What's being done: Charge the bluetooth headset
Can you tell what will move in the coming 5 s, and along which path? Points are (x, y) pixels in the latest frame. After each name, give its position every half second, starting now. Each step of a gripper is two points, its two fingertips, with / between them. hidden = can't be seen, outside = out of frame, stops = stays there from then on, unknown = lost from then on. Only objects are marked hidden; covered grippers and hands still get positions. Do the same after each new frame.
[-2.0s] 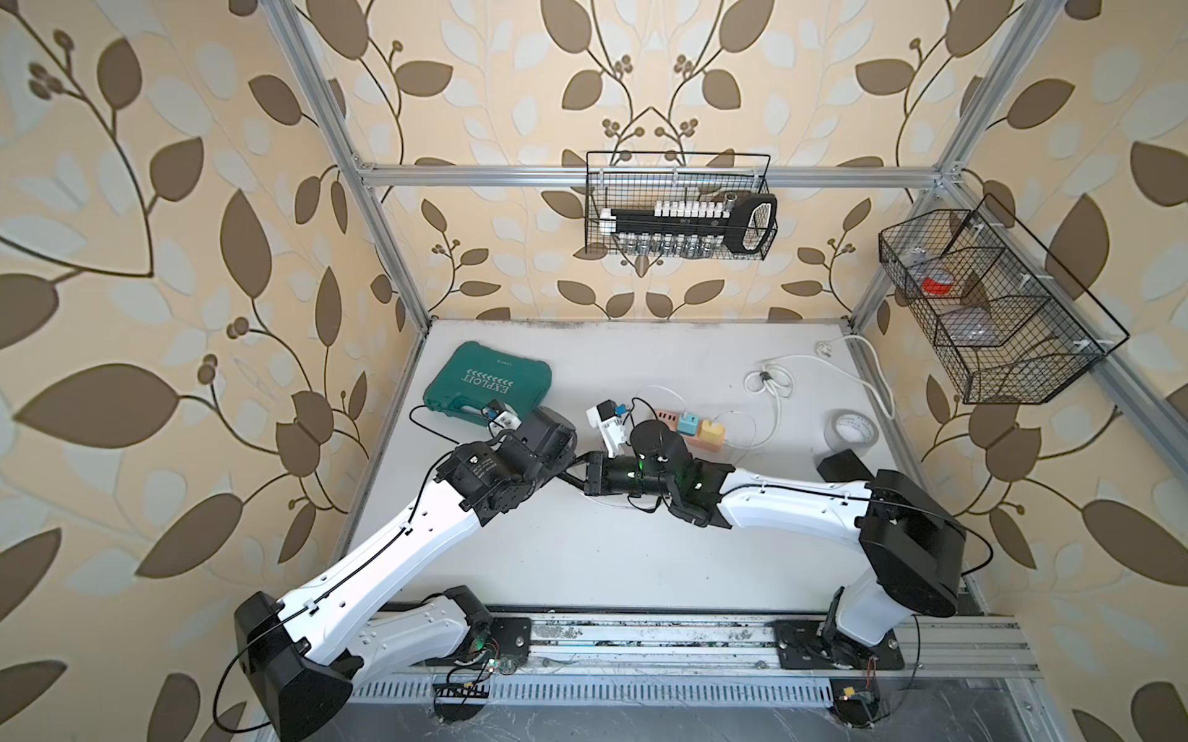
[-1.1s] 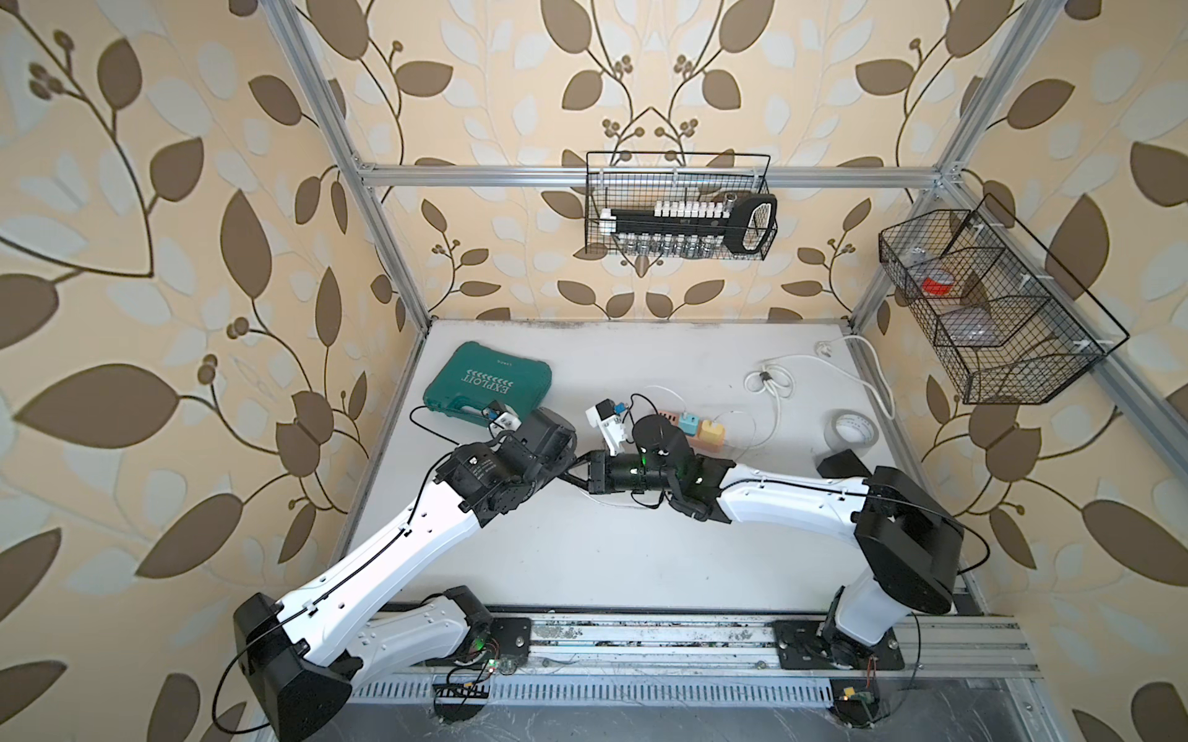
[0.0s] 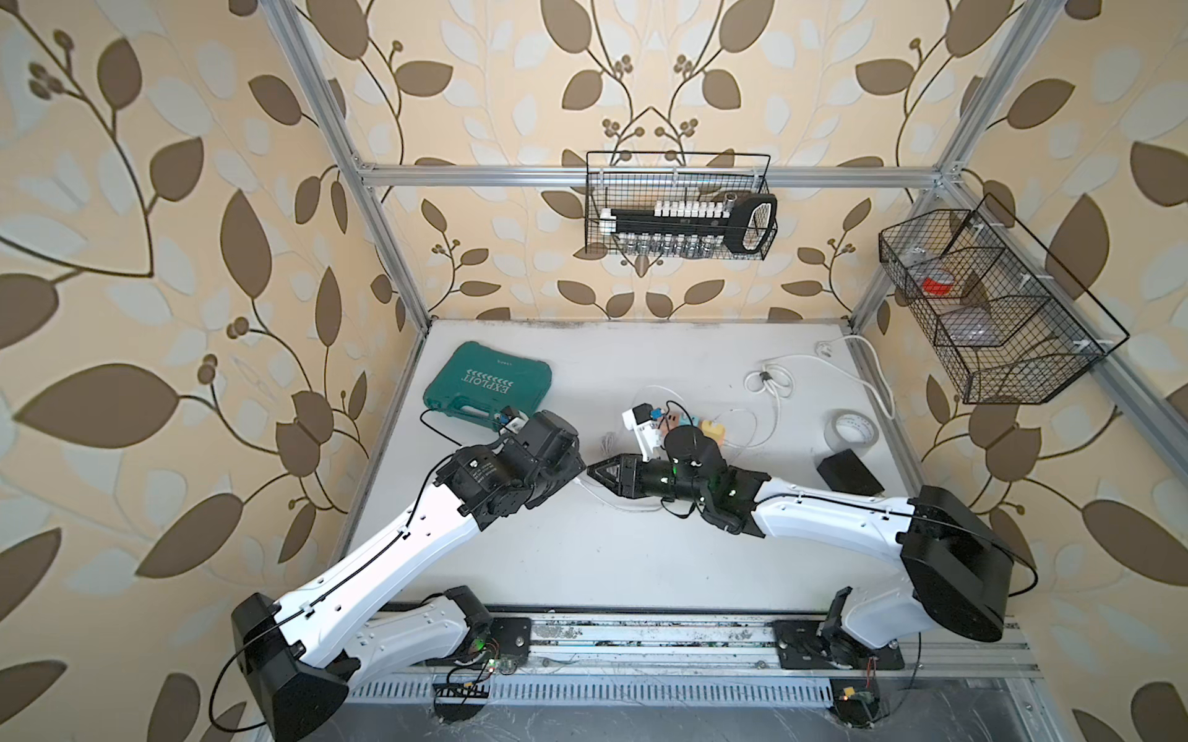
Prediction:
robot's left gripper: (551, 475)/(576, 455) (553, 477)/(578, 457) (553, 474)/(579, 454) (548, 471)/(573, 451) (543, 468)/(568, 449) (539, 468)/(565, 449) (539, 465)/(564, 445) stops
robot's right gripper: (589, 471)/(598, 470) (578, 491)/(584, 489) (576, 485)/(577, 485) (571, 483)/(571, 483) (565, 479)/(566, 479) (563, 479)/(563, 479) (562, 475)/(563, 475) stops

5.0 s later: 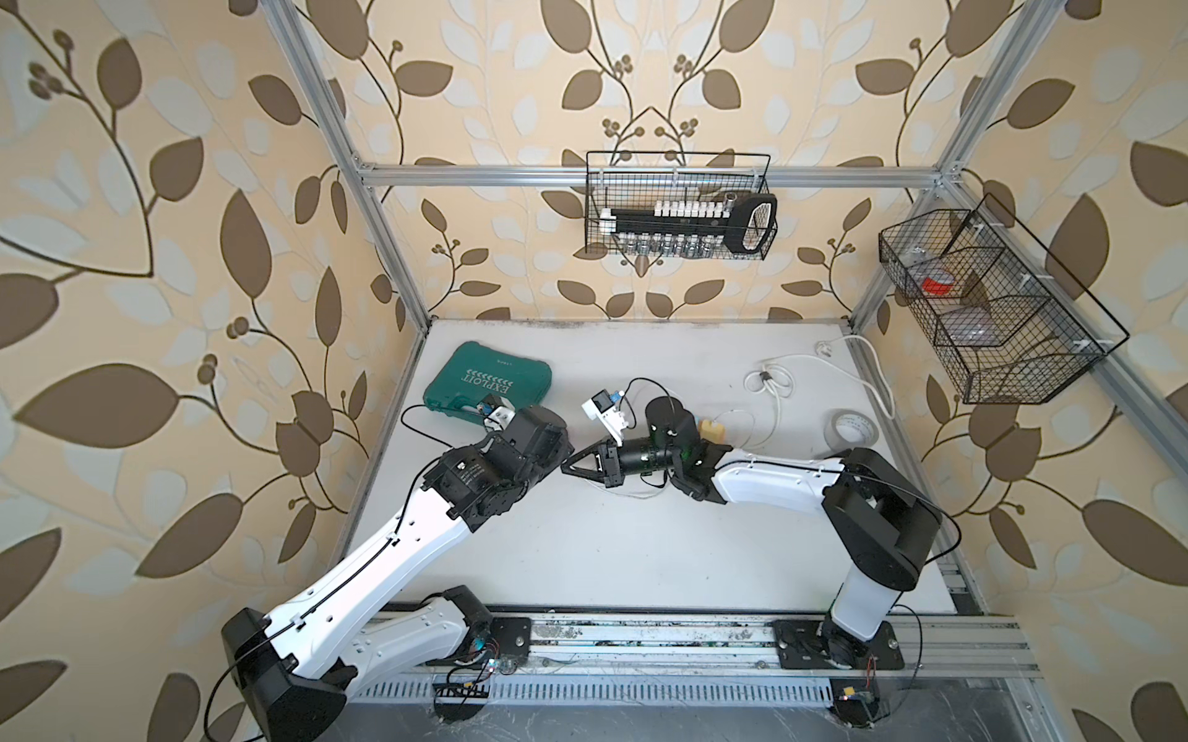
robot's left gripper: (540, 457)/(564, 436) (541, 463)/(567, 444) (546, 464)/(571, 445) (553, 458)/(578, 439) (549, 459)/(574, 439) (545, 457)/(570, 438) (549, 460)/(573, 441) (544, 477)/(569, 457) (520, 497)/(547, 478) (519, 506)/(545, 491) (522, 505)/(546, 491)
robot's right gripper: (562, 466)/(563, 466) (564, 475)/(565, 475) (569, 475)/(569, 475) (575, 468)/(575, 468) (569, 468)/(570, 468) (565, 466)/(565, 466) (570, 462)/(573, 462) (604, 460)/(615, 457) (643, 481)/(657, 475) (657, 488)/(672, 481) (662, 488)/(677, 482)

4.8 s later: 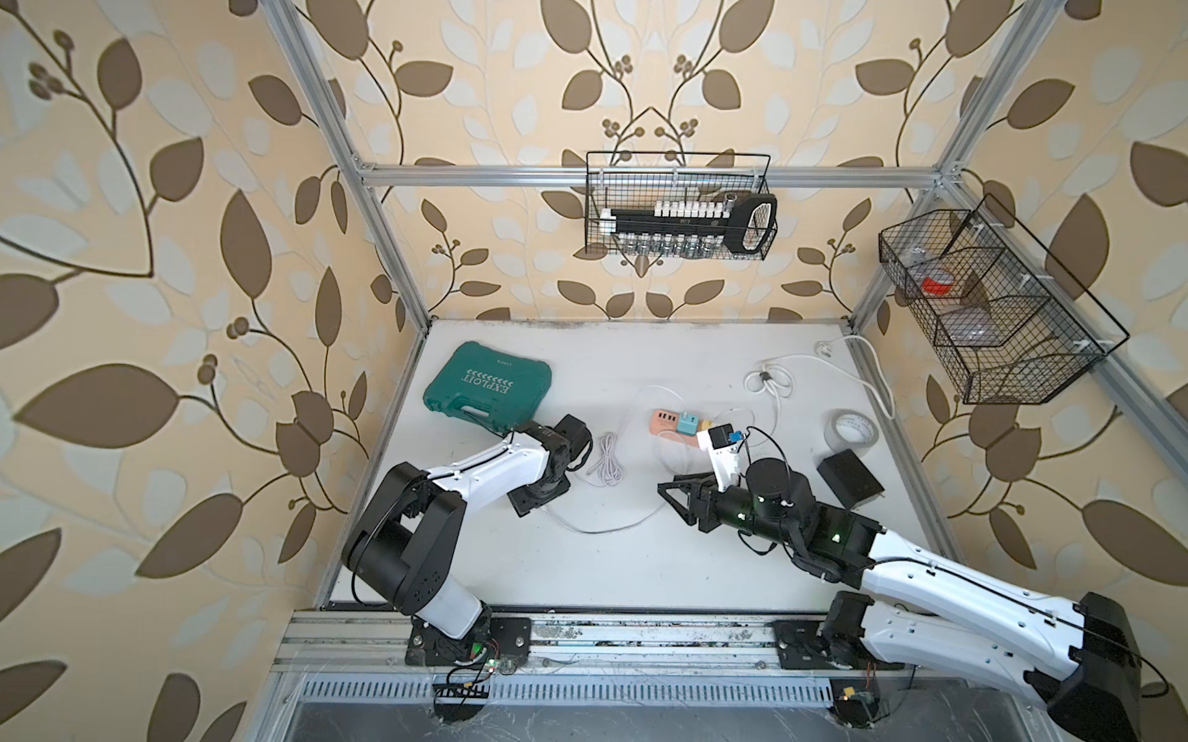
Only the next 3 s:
robot's left gripper: (519, 505)/(544, 491) (525, 502)/(549, 488) (518, 509)/(555, 487) (498, 484)/(543, 455) (451, 462)/(503, 440) (434, 456)/(481, 440) (456, 445)/(501, 434)
robot's right gripper: (660, 488)/(675, 482) (665, 487)/(680, 481) (669, 487)/(685, 481) (696, 468)/(723, 460) (763, 418)/(814, 423) (801, 428)/(852, 439) (790, 431)/(838, 441)

